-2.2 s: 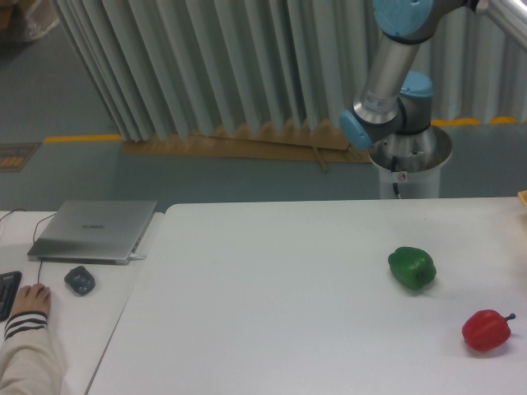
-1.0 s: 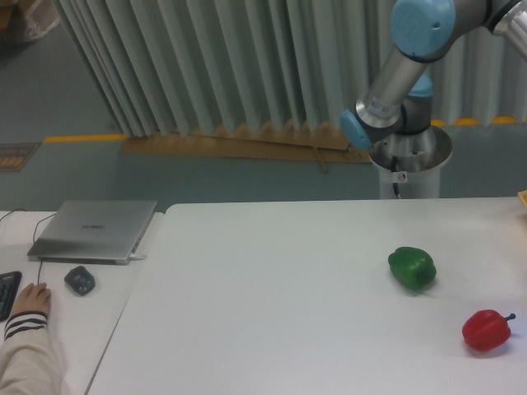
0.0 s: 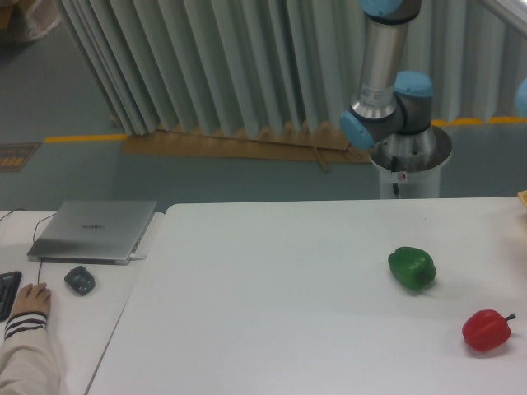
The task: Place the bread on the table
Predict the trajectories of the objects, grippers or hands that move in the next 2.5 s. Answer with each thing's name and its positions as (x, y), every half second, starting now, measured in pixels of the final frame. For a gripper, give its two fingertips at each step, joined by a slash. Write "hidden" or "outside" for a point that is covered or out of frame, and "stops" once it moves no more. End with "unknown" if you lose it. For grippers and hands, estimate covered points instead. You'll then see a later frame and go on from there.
golden bread loaf: hidden hidden (487, 274) (497, 286) stops
black robot gripper: outside outside (475, 262)/(488, 274) (473, 254)/(513, 279) (520, 230)/(525, 249) outside

